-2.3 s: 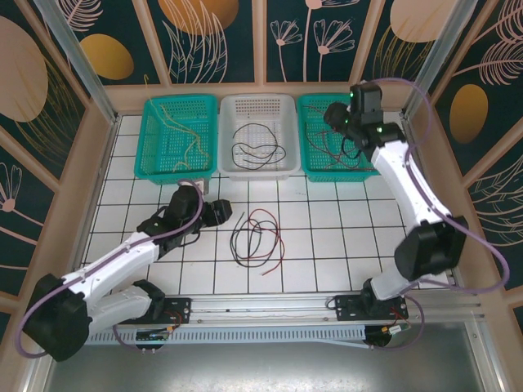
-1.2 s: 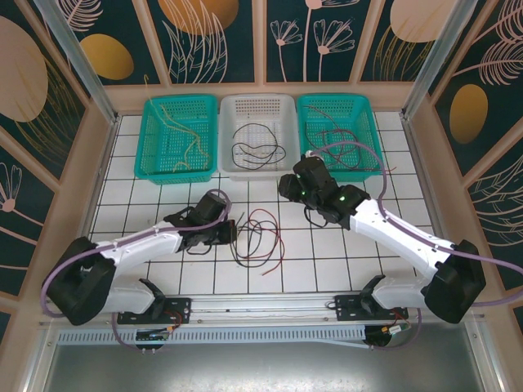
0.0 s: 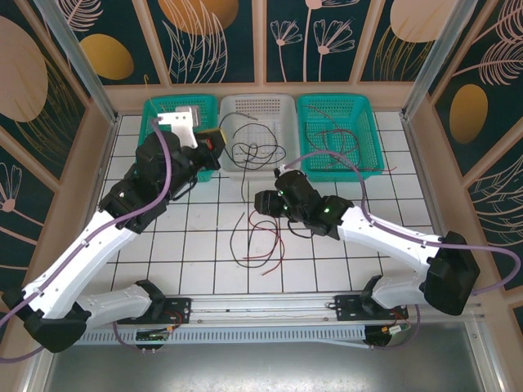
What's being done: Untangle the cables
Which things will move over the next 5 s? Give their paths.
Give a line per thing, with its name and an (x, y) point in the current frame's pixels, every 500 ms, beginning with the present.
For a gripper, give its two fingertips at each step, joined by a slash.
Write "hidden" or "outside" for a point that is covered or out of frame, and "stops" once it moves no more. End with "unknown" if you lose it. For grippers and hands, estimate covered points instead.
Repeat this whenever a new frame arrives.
black cable: (243, 147) (252, 148) (261, 150) stops
robot's left gripper: (220, 131)/(220, 131) (222, 91)/(222, 91) (236, 100)/(250, 98) (211, 152)/(224, 149) (225, 223)/(236, 223) (230, 231)/(238, 232) (250, 230)/(255, 231) (253, 232)/(259, 234) (253, 231)/(253, 231) (248, 211)/(248, 212) (226, 193)/(226, 193)
robot's right gripper: (258, 200)/(271, 200) (269, 195)/(282, 196) (281, 197)/(295, 199) (278, 201)/(292, 203) (273, 207)/(285, 208) (277, 203)/(290, 205) (282, 203)/(295, 205) (294, 201)/(306, 205) (300, 200)/(312, 205) (287, 213)/(297, 215) (268, 211)/(276, 211)

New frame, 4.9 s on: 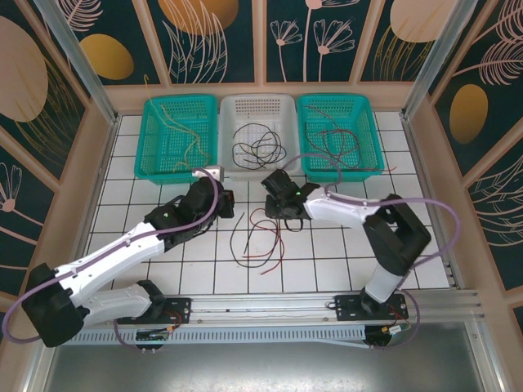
red cable: (266, 239) (263, 228) (260, 216) (257, 205) (257, 205) (258, 188) (257, 180) (256, 187) (254, 194) (269, 202) (272, 204)
black cable: (253, 243) (249, 237) (244, 232) (239, 227) (242, 236) (244, 243) stops
robot's left gripper: (229, 194)/(229, 194) (217, 189)/(217, 189) (222, 187)/(223, 187) (242, 185)/(253, 185) (261, 175)/(261, 175) (261, 160)/(261, 160) (254, 154)/(255, 154) (258, 156)/(259, 156) (250, 162)/(254, 162) (225, 157)/(250, 160) (214, 200)/(236, 201)
robot's right gripper: (271, 210)/(279, 210) (270, 214)/(272, 213) (269, 201)/(269, 201) (273, 186)/(273, 186) (273, 186)/(273, 186) (283, 183)/(289, 183) (272, 186)/(294, 185) (283, 177)/(288, 177) (308, 163)/(308, 163) (352, 131)/(352, 131) (361, 132)/(361, 132)

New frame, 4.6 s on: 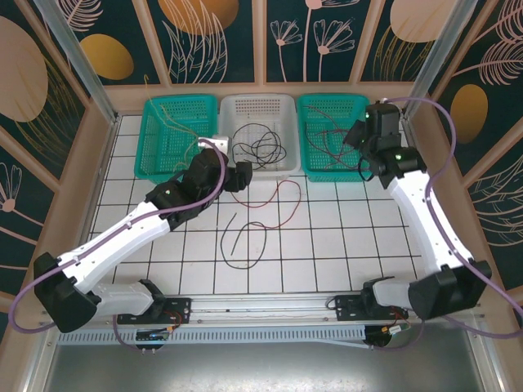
red cable: (272, 204) (272, 204) (272, 204) (272, 204) (272, 204) (272, 204) (272, 204) (272, 204) (272, 203) (269, 196) (263, 193)
robot's left gripper: (220, 162)/(245, 164) (214, 203)/(236, 204) (226, 213)/(239, 210) (226, 201)/(235, 196) (231, 199)/(233, 198) (226, 196)/(229, 195) (247, 219)/(258, 217) (249, 226)/(259, 225) (257, 221)/(257, 221) (260, 174)/(260, 174) (257, 163)/(258, 163)
robot's right gripper: (359, 131)/(359, 131) (354, 134)/(354, 134) (302, 178)/(312, 180) (300, 191)/(309, 193) (300, 187)/(309, 188) (287, 194)/(297, 195) (295, 195)/(310, 198) (297, 202)/(310, 206) (298, 202)/(310, 205) (271, 196)/(290, 195) (266, 177)/(285, 172)

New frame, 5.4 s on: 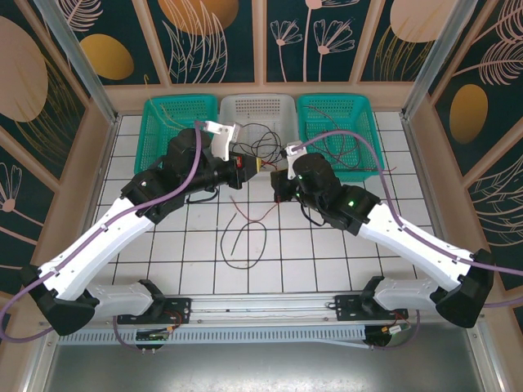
red cable: (259, 191) (285, 180) (347, 136) (351, 147) (346, 139) (355, 122) (369, 84) (348, 85) (339, 113) (332, 136) (332, 142)
robot's left gripper: (258, 161)/(258, 161) (241, 146)/(265, 149) (221, 147)/(252, 147) (209, 173)/(240, 172) (204, 195)/(233, 193) (202, 201)/(227, 197) (202, 210)/(225, 206) (208, 226)/(225, 224) (207, 232)/(224, 232) (216, 232)/(226, 232) (221, 233)/(225, 233)
robot's right gripper: (273, 174)/(274, 174) (288, 159)/(288, 159) (363, 90)/(364, 90) (374, 112)/(374, 112) (367, 88)/(367, 88) (368, 59)/(368, 59) (384, 22)/(384, 22) (359, 64)/(359, 64) (338, 122)/(350, 128) (332, 133)/(347, 137) (337, 147)/(351, 152)

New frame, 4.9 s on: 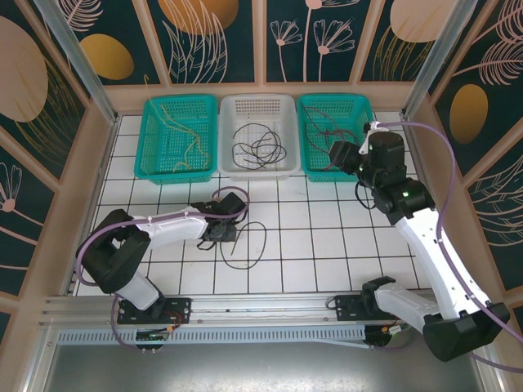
black cable: (244, 243) (245, 240) (234, 180) (239, 159) (245, 138) (249, 135) (253, 146) (257, 154) stops
robot's left gripper: (218, 232)/(226, 233) (223, 225)/(223, 225) (227, 150)/(227, 150) (241, 121)/(241, 121) (237, 80)/(238, 80) (238, 52)/(238, 51) (241, 93)/(259, 92) (174, 124)/(209, 118) (136, 197)/(167, 188) (116, 199)/(143, 183) (130, 185)/(159, 176)
robot's right gripper: (336, 147)/(350, 151) (327, 155)/(341, 159) (267, 178)/(282, 175) (245, 176)/(261, 170) (253, 190)/(271, 187) (311, 184)/(334, 189) (325, 187)/(351, 194) (343, 174)/(372, 183) (369, 194)/(398, 210) (369, 186)/(396, 198) (358, 177)/(386, 183)

